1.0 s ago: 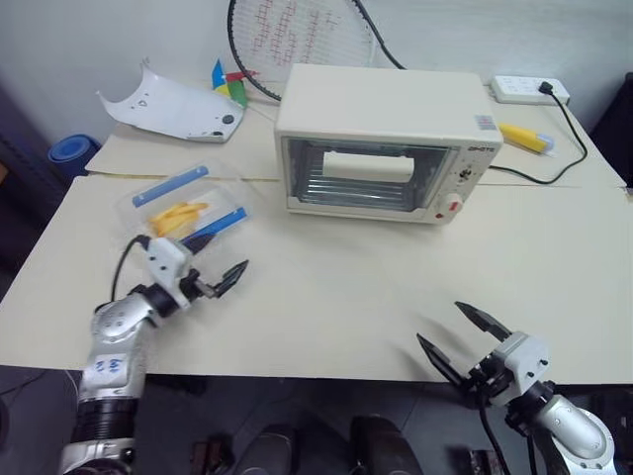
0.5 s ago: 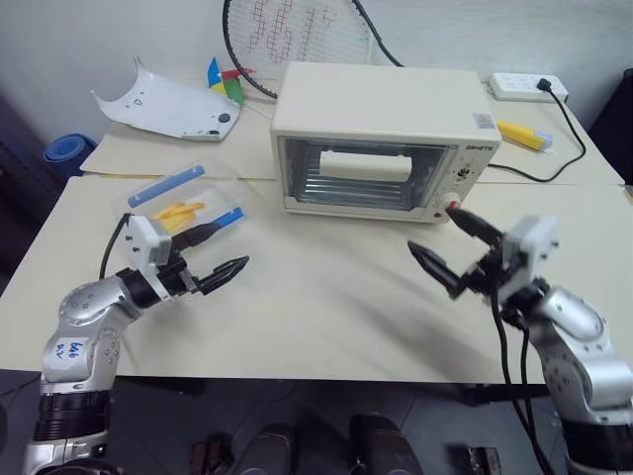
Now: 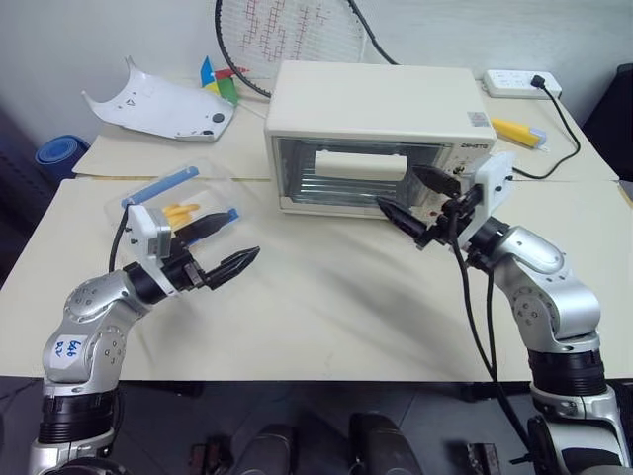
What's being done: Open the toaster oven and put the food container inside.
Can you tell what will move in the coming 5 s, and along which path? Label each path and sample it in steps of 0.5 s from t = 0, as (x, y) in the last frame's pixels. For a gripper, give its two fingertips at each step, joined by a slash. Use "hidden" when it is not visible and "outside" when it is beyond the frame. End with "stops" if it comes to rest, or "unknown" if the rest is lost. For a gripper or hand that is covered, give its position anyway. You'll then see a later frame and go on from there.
glass toaster oven door with cream handle: (356, 176) (354, 199) (354, 232) (348, 251) (345, 251) (343, 252) (343, 252) (345, 252) stops
clear food container with blue clips: (174, 209) (174, 209) (174, 209) (178, 209) (174, 209) (171, 209) (177, 211) (229, 214) (282, 218) (333, 224) (335, 234)
left gripper: (231, 216)/(260, 247) (243, 210)/(263, 232) (291, 202)/(295, 206) (295, 243)/(297, 239) (149, 257)/(180, 267) (139, 231)/(152, 232) (147, 227)/(150, 222) (191, 220)/(193, 215) (234, 213)/(236, 208) (276, 212)/(278, 206) (284, 183)/(287, 177)
right gripper: (376, 198)/(412, 168) (361, 247)/(396, 211) (365, 297)/(394, 255) (428, 315)/(463, 278) (393, 266)/(424, 219) (376, 285)/(401, 232) (367, 295)/(390, 242) (379, 302)/(404, 252) (390, 309)/(417, 263) (400, 321)/(431, 276) (400, 306)/(435, 262)

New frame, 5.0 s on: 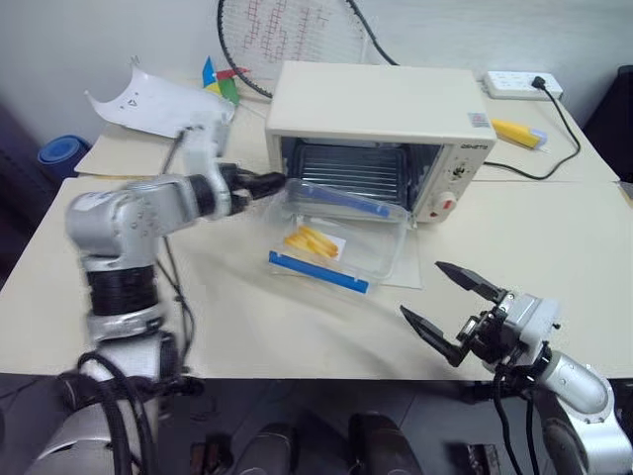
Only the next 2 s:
clear food container with blue clips: (335, 234) (345, 236) (356, 197) (354, 173) (353, 171)
left gripper: (284, 183)/(287, 177) (262, 277)/(265, 274) (294, 231)/(297, 227) (297, 213)/(300, 215) (244, 257)/(247, 291)
right gripper: (400, 306)/(435, 262) (354, 315)/(355, 311) (363, 248)/(362, 242) (373, 218)/(372, 213) (423, 262)/(422, 259)

